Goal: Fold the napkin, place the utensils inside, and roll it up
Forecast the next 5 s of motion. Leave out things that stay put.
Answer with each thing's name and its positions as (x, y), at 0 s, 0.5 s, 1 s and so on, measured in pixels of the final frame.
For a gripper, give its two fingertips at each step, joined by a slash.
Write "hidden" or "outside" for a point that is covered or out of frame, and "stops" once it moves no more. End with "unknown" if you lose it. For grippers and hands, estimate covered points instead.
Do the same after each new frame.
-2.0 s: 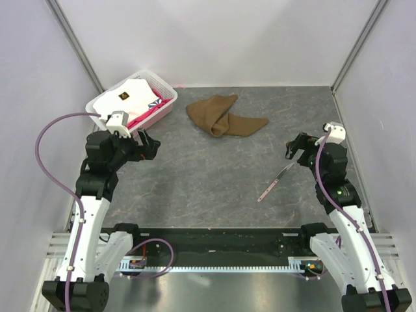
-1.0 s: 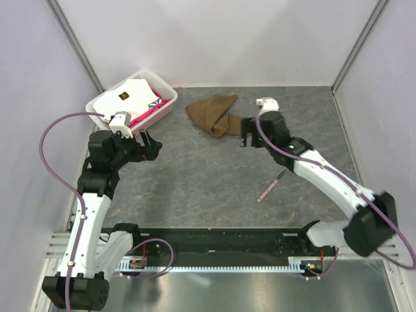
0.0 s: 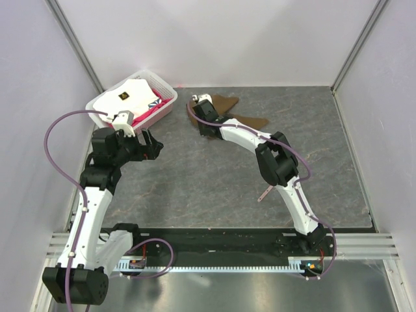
brown cloth napkin: (222, 118) (208, 127) (197, 135) (215, 145) (220, 148) (220, 148) (220, 148) (207, 150) (186, 155) stops
robot's left gripper: (142, 145)/(162, 144) (142, 144)/(161, 144) (144, 148)/(161, 146) (173, 166)/(183, 163) (184, 165)/(191, 162) (190, 161)/(192, 160) (193, 160)/(193, 160) (186, 124)/(186, 124) (173, 117)/(173, 117) stops
robot's right gripper: (205, 129)/(205, 129) (193, 115)/(193, 115) (227, 106)/(233, 105) (232, 135)/(247, 132) (244, 153)/(259, 151) (245, 155)/(260, 154) (244, 157)/(259, 156) (230, 169)/(246, 167) (212, 177)/(227, 173) (195, 167)/(205, 164) (198, 166)/(198, 166)

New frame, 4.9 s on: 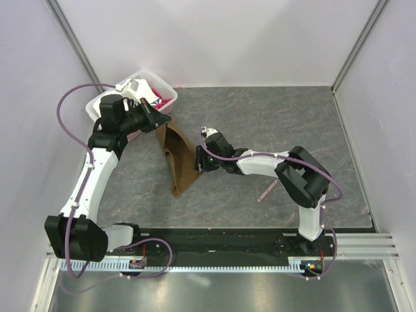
brown cloth napkin: (181, 156) (189, 154) (196, 152) (199, 152) stops
robot's left gripper: (170, 118)/(170, 118) (153, 108)/(153, 108) (154, 126)/(154, 126) (155, 136)/(155, 136) stops
robot's right gripper: (195, 167)/(202, 166) (211, 146)/(211, 146) (234, 141)/(251, 137) (250, 162)/(265, 163) (244, 162)/(254, 162) (248, 161)/(253, 162) (251, 156)/(251, 156) (251, 155)/(252, 155) (250, 154)/(252, 154) (250, 153)/(252, 152) (255, 146)/(255, 146)

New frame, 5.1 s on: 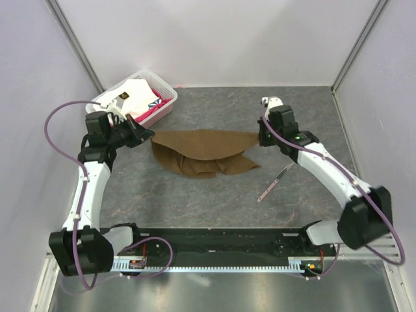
brown cloth napkin: (202, 151) (207, 157) (213, 162) (214, 163) (213, 162) (212, 161) (215, 162) stops
robot's left gripper: (153, 132)/(153, 132) (136, 109)/(136, 109) (139, 98)/(139, 98) (150, 85)/(150, 85) (130, 95)/(130, 95) (144, 88)/(144, 88) (159, 116)/(171, 107) (153, 114)/(169, 109) (154, 132)/(170, 128) stops
robot's right gripper: (259, 136)/(259, 136) (295, 108)/(295, 108) (296, 93)/(296, 93) (278, 87)/(278, 87) (313, 87)/(313, 87) (286, 84)/(286, 84) (251, 111)/(264, 111) (267, 135)/(283, 139) (282, 194)/(289, 196) (285, 197)/(289, 199) (283, 199)/(287, 202)

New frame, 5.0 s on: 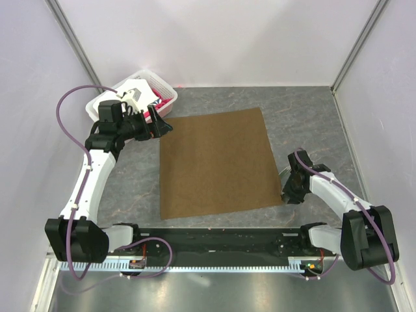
brown cloth napkin: (217, 163) (217, 163) (217, 163) (212, 161) (208, 159) (207, 159) (207, 159) (209, 159) (211, 160) (210, 162) (210, 164)
robot's left gripper: (155, 131)/(171, 128) (155, 131)/(171, 128) (155, 130)/(171, 128) (156, 131)/(172, 128) (168, 139)/(182, 137) (201, 158)/(209, 158) (209, 159)/(215, 159) (210, 159)/(215, 159) (213, 160)/(217, 160) (213, 163)/(217, 164) (211, 165)/(216, 166)
robot's right gripper: (283, 199)/(287, 202) (282, 200)/(285, 202) (281, 197)/(281, 197) (244, 169)/(244, 169) (207, 157)/(217, 159) (255, 141)/(265, 145) (263, 144)/(273, 148) (263, 149)/(274, 153) stops

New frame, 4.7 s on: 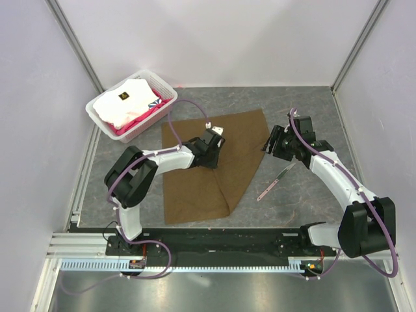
brown cloth napkin: (210, 163) (210, 165) (209, 167) (209, 168) (209, 169) (209, 169) (209, 169) (209, 169) (208, 168) (202, 164) (197, 160)
robot's left gripper: (212, 164)/(216, 165) (211, 165)/(216, 166) (213, 168)/(213, 168) (213, 165)/(213, 165) (211, 167)/(213, 168) (210, 168)/(213, 169) (210, 171)/(213, 171) (210, 173)/(212, 173) (212, 170)/(212, 170) (200, 154)/(200, 154) (176, 133)/(176, 133)
robot's right gripper: (262, 150)/(273, 154) (262, 152)/(273, 156) (263, 152)/(274, 156) (266, 152)/(278, 156) (267, 152)/(279, 157) stops

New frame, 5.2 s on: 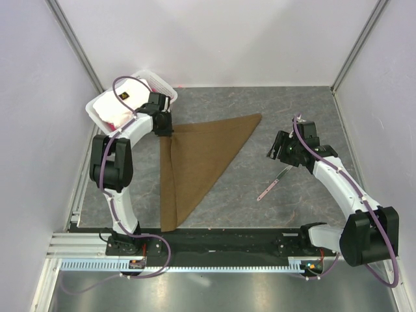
robot's left gripper: (171, 135)/(171, 135) (166, 128)/(166, 128) (162, 127)/(162, 127) (160, 127)/(160, 127) (159, 127)/(159, 127) (159, 127)/(159, 127) (157, 125)/(157, 125) (156, 125)/(158, 125) (149, 120)/(165, 116) (171, 115)/(189, 113) (170, 122)/(188, 121)
robot's right gripper: (268, 155)/(281, 159) (268, 155)/(280, 160) (268, 156)/(280, 160) (268, 156)/(280, 160) (268, 156)/(280, 160) (268, 156)/(280, 160) (267, 156)/(280, 160) (267, 156)/(280, 160) (257, 150)/(268, 155) (239, 134)/(247, 138) (239, 131)/(239, 131)

